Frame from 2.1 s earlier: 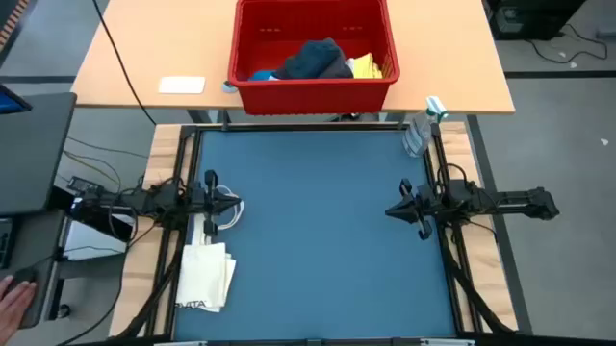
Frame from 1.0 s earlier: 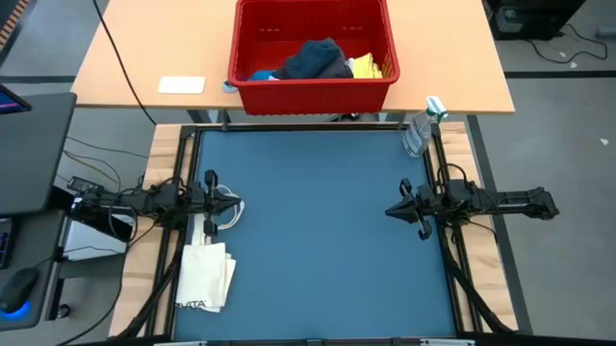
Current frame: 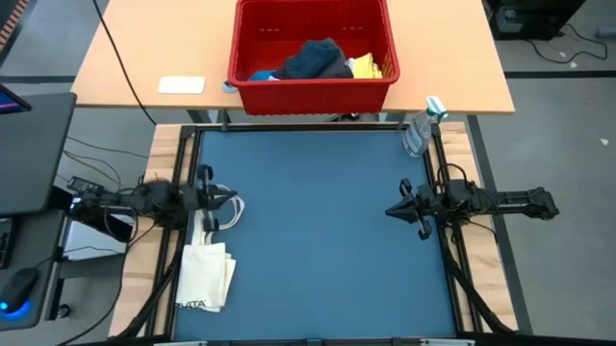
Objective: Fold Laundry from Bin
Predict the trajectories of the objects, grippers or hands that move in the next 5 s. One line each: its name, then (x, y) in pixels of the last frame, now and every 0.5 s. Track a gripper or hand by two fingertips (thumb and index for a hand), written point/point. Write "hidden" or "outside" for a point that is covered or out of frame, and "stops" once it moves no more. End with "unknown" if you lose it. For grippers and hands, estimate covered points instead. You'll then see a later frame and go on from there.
navy blue garment: (312, 60) (312, 60) (312, 60) (312, 60) (312, 60) (312, 60) (312, 60) (315, 60) (313, 50) (311, 58) (315, 141)
hand on the left: outside outside outside outside (288, 280)/(279, 265) (292, 275)/(282, 260) (293, 280)/(283, 265) (297, 275)/(286, 261) (286, 276)/(276, 263) (275, 278)/(265, 266) outside
robot's left gripper: (236, 194)/(236, 194) (239, 155)/(240, 156) (287, 117)/(288, 117) (292, 61)/(295, 63) (301, 61)/(308, 65) (304, 65)/(306, 67) (296, 63)/(303, 66) (304, 65)/(312, 70) (300, 80)/(301, 81) (302, 24)/(302, 24) (313, 136)/(313, 137)
robot's right gripper: (386, 212)/(385, 211) (457, 128)/(456, 128) (399, 158)/(399, 158) (378, 154)/(378, 153) (370, 133)/(370, 132) (349, 144)/(349, 144) (345, 146)/(346, 146) (348, 139)/(350, 142) (356, 126)/(358, 128) stops

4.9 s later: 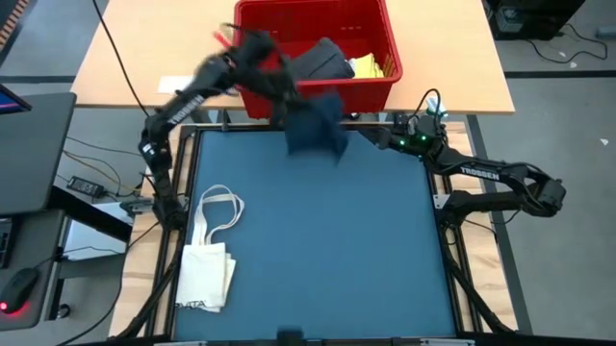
navy blue garment: (316, 127) (313, 198) (318, 179) (316, 205) (316, 205) (315, 205) (314, 206) (317, 210) (319, 206) (321, 219) (327, 246)
robot's left gripper: (311, 112)/(311, 113) (311, 181)/(311, 181) (314, 192)/(316, 199) (303, 199)/(308, 210) (288, 203)/(294, 212) (290, 201)/(296, 210) (298, 203)/(304, 211) (300, 206)/(302, 209) (301, 199)/(302, 200) (299, 216)/(299, 217) (303, 263)/(302, 267)
robot's right gripper: (356, 127)/(356, 127) (351, 148)/(351, 148) (345, 173)/(346, 172) (341, 203)/(344, 200) (321, 200)/(326, 199) (327, 197)/(333, 195) (318, 204)/(324, 202) (321, 200)/(321, 200) (328, 199)/(329, 199) (334, 209)/(334, 208) (345, 283)/(347, 277)

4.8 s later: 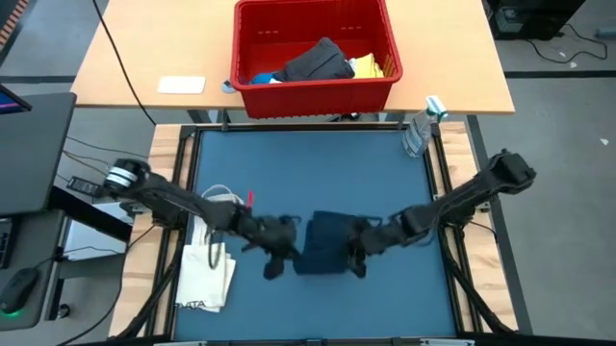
navy blue garment: (326, 244) (329, 249) (328, 250) (334, 233) (339, 220) (339, 220) (339, 221) (337, 227) (341, 229) (344, 232) (346, 234)
robot's left gripper: (300, 259)/(300, 261) (300, 268)/(298, 274) (306, 230)/(306, 234) (314, 236)/(314, 240) (312, 229)/(313, 235) (323, 241)/(324, 250) (330, 250)/(331, 257) (334, 286)/(333, 288) (335, 264)/(335, 264) (326, 252)/(326, 253) (326, 247)/(326, 248)
robot's right gripper: (338, 258)/(339, 255) (346, 277)/(349, 271) (350, 237)/(357, 234) (348, 200)/(353, 198) (348, 218)/(354, 215) (359, 228)/(366, 223) (358, 221)/(364, 216) (379, 260)/(382, 254) (345, 224)/(350, 219) (382, 259)/(386, 254) (376, 241)/(383, 235)

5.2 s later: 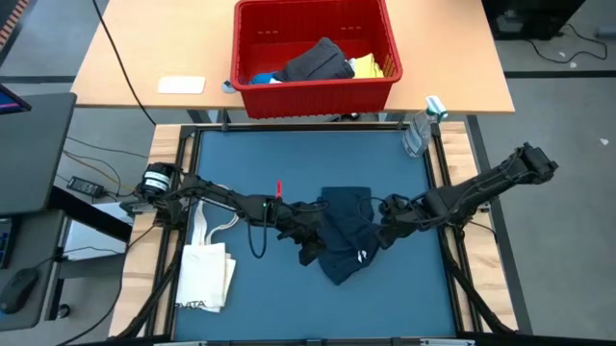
navy blue garment: (346, 234) (346, 234) (345, 242) (343, 252) (343, 256) (343, 256) (343, 256) (343, 256) (342, 252) (339, 233) (334, 187)
robot's left gripper: (327, 245)/(327, 247) (314, 236)/(316, 242) (319, 231)/(321, 237) (324, 228)/(326, 234) (315, 213)/(325, 218) (322, 213)/(334, 217) (323, 218)/(330, 220) (325, 219)/(328, 221) (328, 218)/(328, 219) (331, 208)/(331, 208) (322, 164)/(322, 164)
robot's right gripper: (380, 236)/(393, 226) (372, 237)/(376, 235) (349, 274)/(349, 272) (349, 283)/(351, 277) (353, 239)/(360, 235) (366, 234)/(373, 230) (374, 224)/(383, 221) (364, 222)/(373, 221) (361, 222)/(362, 222) (353, 208)/(354, 208) (354, 158)/(355, 158)

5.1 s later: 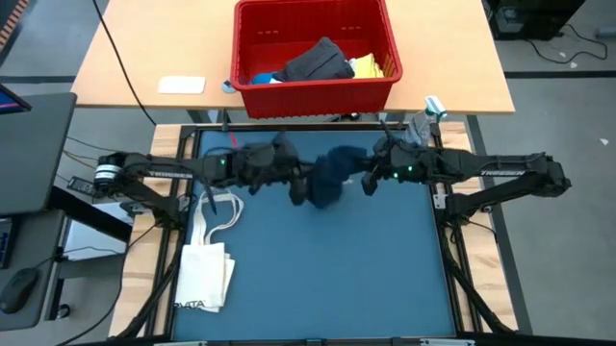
navy blue garment: (333, 174) (334, 228) (334, 229) (334, 219) (331, 220) (362, 241) (408, 275) stops
gray garment: (317, 63) (317, 63) (317, 63) (317, 63) (317, 63) (317, 63) (317, 63) (315, 67) (314, 70) (313, 74) (308, 82)
red plastic bin: (317, 58) (317, 58) (317, 58) (317, 58) (317, 58) (317, 58) (317, 58) (314, 59) (312, 60) (310, 62) (307, 69)
hand on the left: outside outside outside outside outside outside outside outside outside (259, 335)/(250, 322) (245, 335)/(238, 321)
hand on the right: outside outside outside outside outside outside outside outside outside (393, 336)/(403, 324) (363, 300)/(375, 286)
robot's left gripper: (321, 170)/(322, 171) (319, 262)/(319, 262) (322, 223)/(322, 223) (312, 203)/(314, 204) (301, 187)/(305, 193) (297, 172)/(302, 177) (299, 175)/(304, 181) (298, 112)/(304, 118) (287, 62)/(293, 65) (281, 97)/(287, 100) (269, 97)/(274, 101)
robot's right gripper: (355, 163)/(355, 163) (361, 255)/(361, 254) (351, 220)/(351, 220) (352, 212)/(359, 209) (322, 210)/(328, 205) (353, 242)/(358, 235) (399, 276)/(405, 271) (368, 237)/(375, 235) (345, 148)/(352, 145) (351, 73)/(358, 70) (331, 78)/(338, 74)

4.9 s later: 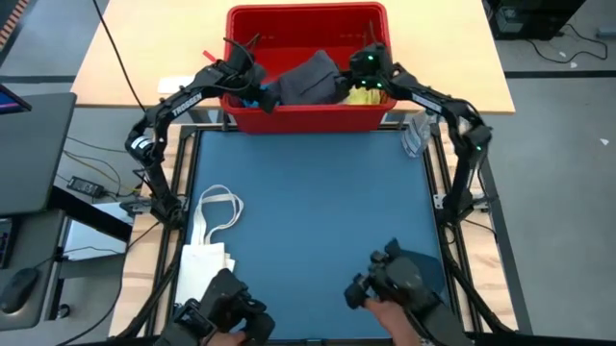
gray garment: (308, 83) (309, 79) (319, 65) (334, 106) (335, 221) (336, 269) (337, 274) stops
hand on the right: (365, 302)/(377, 288) (358, 288)/(370, 275) (367, 284)/(378, 272) outside outside outside outside outside outside outside outside
robot's left gripper: (269, 99)/(274, 102) (269, 95)/(274, 99) (259, 72)/(265, 76) (248, 61)/(252, 66) (257, 108)/(259, 115) (284, 168)/(287, 173) (294, 214)/(298, 218) (296, 234)/(301, 239) (309, 248)/(312, 253) (311, 238)/(315, 243) (310, 238)/(314, 243)
robot's right gripper: (334, 77)/(340, 74) (325, 86)/(329, 84) (336, 44)/(336, 43) (336, 101)/(336, 100) (331, 216)/(331, 215) (352, 269)/(358, 263) (362, 223)/(370, 219) (355, 234)/(363, 231) (349, 228)/(358, 228) (346, 229)/(357, 230) (337, 235)/(345, 236)

